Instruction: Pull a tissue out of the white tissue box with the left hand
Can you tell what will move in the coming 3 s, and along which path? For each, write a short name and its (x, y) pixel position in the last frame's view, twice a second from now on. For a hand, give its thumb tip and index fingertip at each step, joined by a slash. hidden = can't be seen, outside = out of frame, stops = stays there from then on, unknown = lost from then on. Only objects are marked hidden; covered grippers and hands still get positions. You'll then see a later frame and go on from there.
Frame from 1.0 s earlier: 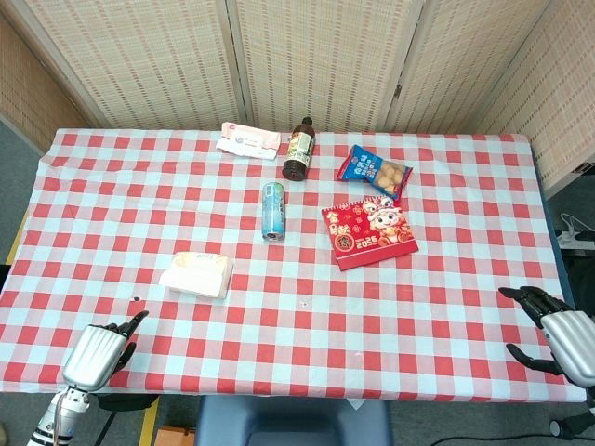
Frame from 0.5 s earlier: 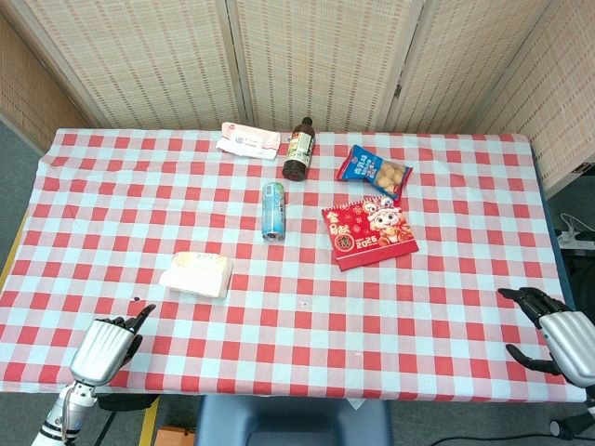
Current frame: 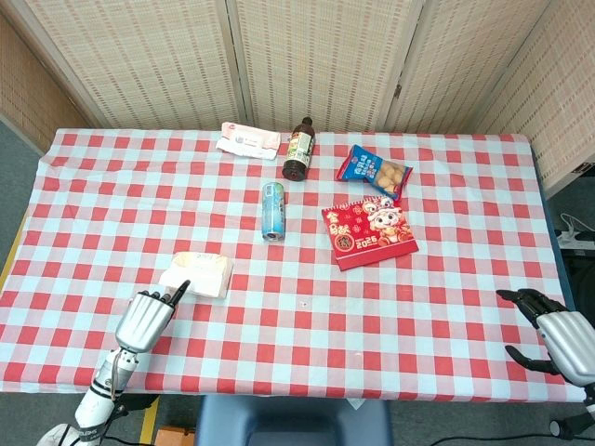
white tissue sheet: (192, 277) (192, 277) (192, 277) (191, 272) (174, 272) (137, 257) (121, 285)
left robot hand: (174, 310)/(189, 281) (188, 297)/(203, 272) (187, 293)/(202, 270) (189, 283)/(199, 269) (184, 267)/(192, 251) (102, 256)/(108, 240) (97, 282)/(99, 262)
right robot hand: (507, 348)/(496, 292) (506, 349)/(496, 293) (506, 350)/(495, 295) (504, 353)/(491, 298) (504, 354)/(490, 299) stops

